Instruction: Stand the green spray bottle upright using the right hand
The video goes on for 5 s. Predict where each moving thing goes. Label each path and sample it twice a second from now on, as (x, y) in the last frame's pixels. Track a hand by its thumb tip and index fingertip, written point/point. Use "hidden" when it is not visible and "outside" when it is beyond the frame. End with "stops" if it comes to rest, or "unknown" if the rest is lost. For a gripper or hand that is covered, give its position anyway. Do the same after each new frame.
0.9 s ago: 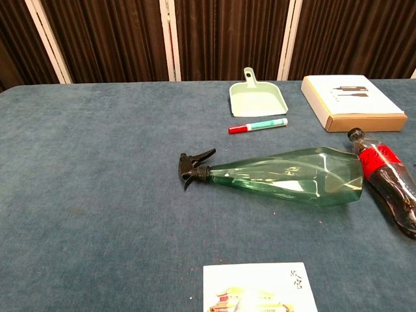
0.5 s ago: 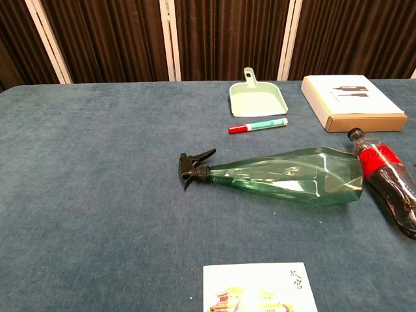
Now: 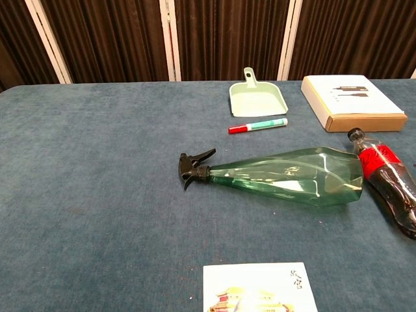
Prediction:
green spray bottle: (286, 175) (286, 175) (286, 175) (286, 175) (286, 175) (299, 180) (302, 166) (296, 136) (269, 102) (268, 76) (292, 90)
right robot hand: outside (373, 220)/(335, 119) (320, 228)/(282, 134) (272, 222)/(234, 141) (262, 212)/(224, 146) (260, 209)/(230, 158) (259, 188)/(235, 148) (252, 158)/(232, 115) (229, 94)/(235, 48) (242, 40)/(270, 2) (275, 55)/(304, 17)

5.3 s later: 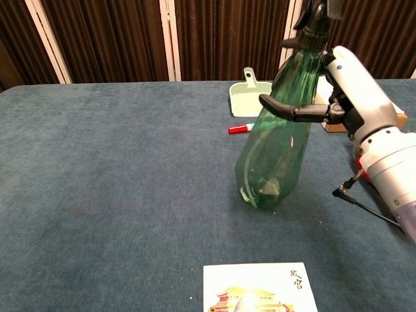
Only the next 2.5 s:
green spray bottle: (285, 122) (287, 127) (292, 127) stops
right robot hand: (261, 97)/(283, 44) (263, 106)/(285, 51) (276, 108)/(296, 44) (285, 115)/(305, 36) (327, 128)/(341, 46) outside

